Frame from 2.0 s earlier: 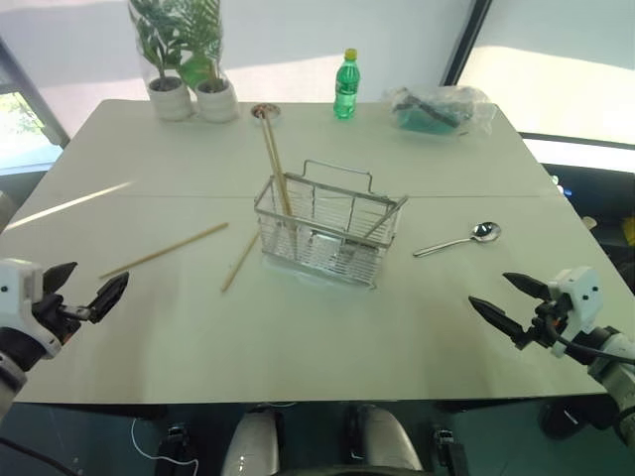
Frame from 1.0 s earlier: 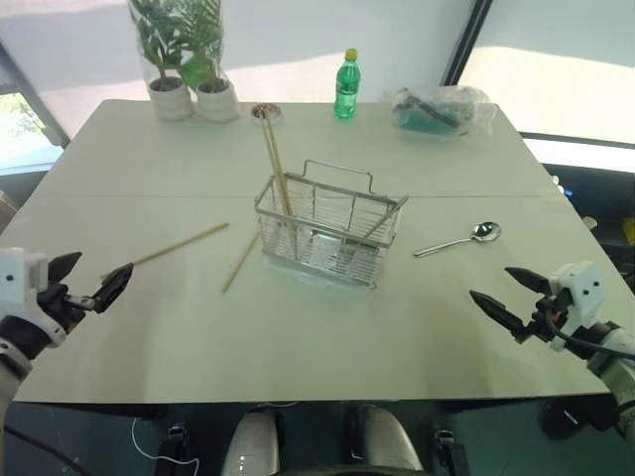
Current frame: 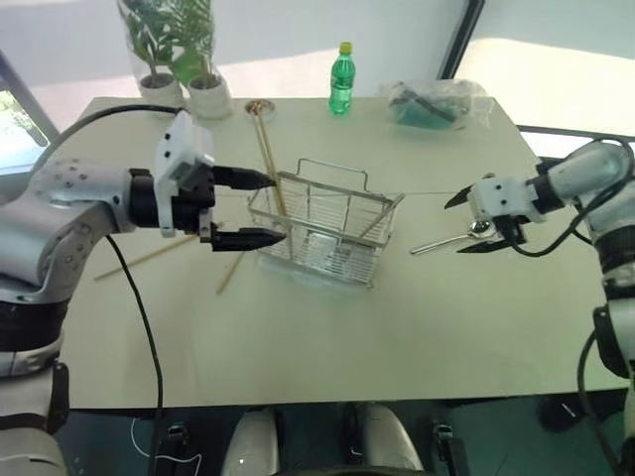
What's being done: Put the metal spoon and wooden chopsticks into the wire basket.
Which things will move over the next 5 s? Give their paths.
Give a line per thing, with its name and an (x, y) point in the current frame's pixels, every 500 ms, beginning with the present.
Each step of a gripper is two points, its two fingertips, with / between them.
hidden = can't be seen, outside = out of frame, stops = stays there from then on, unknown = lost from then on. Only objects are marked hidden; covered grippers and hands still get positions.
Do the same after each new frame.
metal spoon: (460, 239) (460, 239) (460, 239) (460, 239) (457, 239) (453, 239) (452, 239) (450, 236) (429, 202) (425, 111) (401, 145)
left gripper: (277, 182)/(287, 236) (289, 190)/(297, 243) (289, 188)/(299, 242) (289, 186)/(301, 241) (286, 180)/(299, 235) (282, 174)/(297, 228) (278, 166)/(295, 218) (279, 152)/(295, 206) (258, 131)/(281, 182) (256, 123)/(278, 173) (272, 157)/(285, 211)
right gripper: (443, 207)/(456, 252) (426, 209)/(435, 249) (421, 217)/(425, 248) (418, 225)/(418, 247) (417, 232)/(416, 246) (416, 239)/(415, 246) (416, 240)/(414, 246) (413, 238)/(411, 244) (433, 178)/(432, 182) (445, 69)/(443, 75) (421, 101)/(420, 108)

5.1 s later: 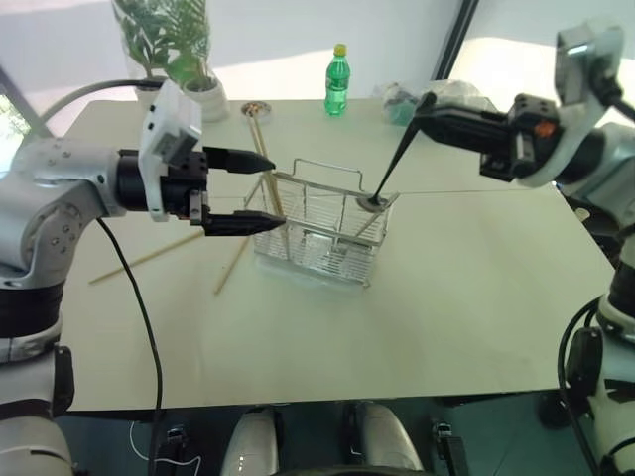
metal spoon: (395, 159) (376, 196) (359, 227) (352, 246) stops
wooden chopstick: (162, 251) (162, 251) (162, 251) (162, 251) (162, 251) (162, 251) (165, 252) (166, 243) (168, 171) (240, 58) (282, 89)
left gripper: (276, 167)/(287, 221) (240, 171)/(254, 220) (192, 173)/(213, 216) (157, 185)/(180, 221) (164, 206)/(183, 236) (168, 231)/(184, 262) (176, 236)/(187, 256) (179, 233)/(184, 238) (173, 152)/(177, 156) (233, 12)/(239, 14) (280, 73)/(285, 76)
right gripper: (415, 114)/(414, 121) (409, 154)/(408, 174) (411, 185)/(409, 222) (407, 221)/(405, 266) (416, 228)/(409, 268) (429, 222)/(417, 263) (433, 222)/(421, 263) (432, 220)/(420, 261) (428, 222)/(416, 262) (424, 219)/(411, 258) (422, 207)/(407, 247)

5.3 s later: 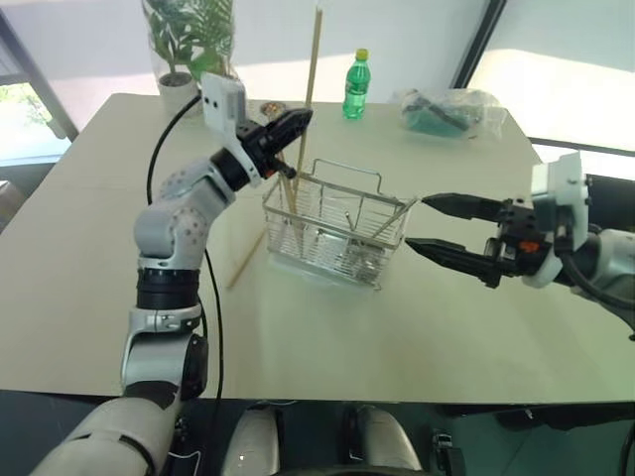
wooden chopstick: (308, 107) (312, 157) (313, 167) stops
wooden chopstick: (248, 248) (248, 248) (248, 248) (250, 247) (253, 246) (253, 243) (224, 234) (200, 229) (199, 228) (197, 228) (194, 67)
left gripper: (308, 109)/(313, 113) (276, 98)/(307, 105) (196, 120)/(234, 130) (203, 154)/(233, 167) (234, 188)/(255, 204) (260, 217)/(266, 222) (230, 207)/(234, 211) (201, 184)/(206, 188) (202, 202)/(208, 206) (202, 212)/(208, 216) (191, 48)/(197, 52)
right gripper: (421, 200)/(405, 240) (415, 203)/(400, 241) (407, 208)/(393, 245) (404, 222)/(392, 260) (403, 238)/(392, 277) (402, 245)/(392, 286) (410, 242)/(399, 283) (418, 232)/(406, 272) (423, 220)/(408, 258) (426, 209)/(410, 247) (426, 212)/(411, 250)

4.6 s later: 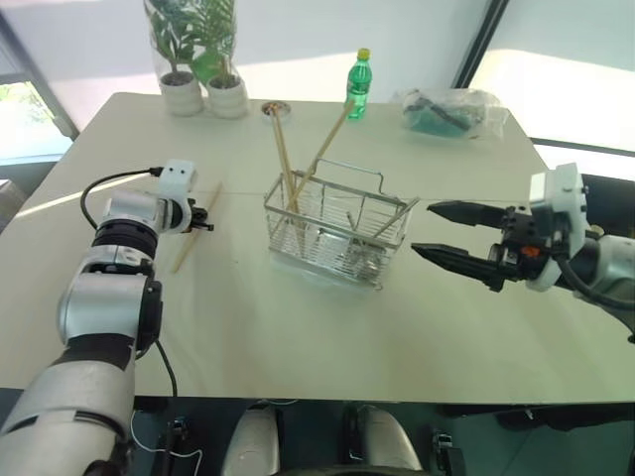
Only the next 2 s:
wooden chopstick: (197, 228) (218, 65) (293, 79) (302, 132) (304, 155)
left gripper: (202, 212)/(208, 216) (216, 40)/(222, 44) (287, 32)/(301, 36) (278, 74)/(311, 79) (243, 64)/(289, 68)

